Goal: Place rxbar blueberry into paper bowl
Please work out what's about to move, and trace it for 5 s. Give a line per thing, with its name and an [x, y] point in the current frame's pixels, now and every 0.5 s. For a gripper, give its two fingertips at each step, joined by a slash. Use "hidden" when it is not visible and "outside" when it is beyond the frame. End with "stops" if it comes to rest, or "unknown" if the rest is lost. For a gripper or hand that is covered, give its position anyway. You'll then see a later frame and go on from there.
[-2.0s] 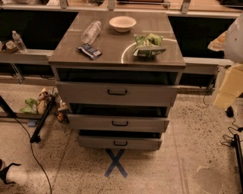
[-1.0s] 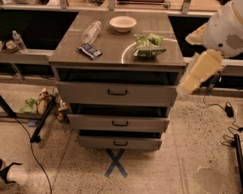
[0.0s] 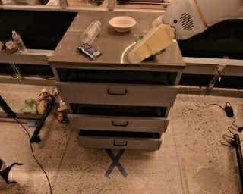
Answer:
robot gripper with yellow fingers: [131, 59]/[153, 24] [122, 60]/[145, 29] [106, 62]/[128, 33] [97, 60]/[116, 36] [94, 60]/[112, 37] [91, 60]/[108, 38] [87, 59]/[102, 39] [83, 60]/[98, 41] [81, 60]/[95, 42] [81, 57]/[93, 43] [83, 54]/[90, 46]

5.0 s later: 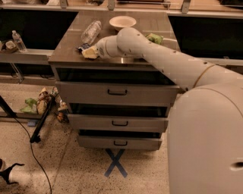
blue rxbar snack bar: [89, 51] [88, 50] [90, 46] [94, 38] [105, 27] [116, 18] [122, 9] [122, 11] [121, 13] [121, 17] [124, 23]
robot gripper with yellow fingers: [83, 54]/[90, 46] [86, 52]/[90, 47] [87, 48]/[92, 43] [91, 40]/[96, 35] [103, 29]/[107, 24] [113, 20]/[118, 15] [118, 11]/[123, 7] [117, 13]/[123, 9] [116, 15]/[122, 11] [115, 16]/[122, 11] [114, 16]/[125, 9]

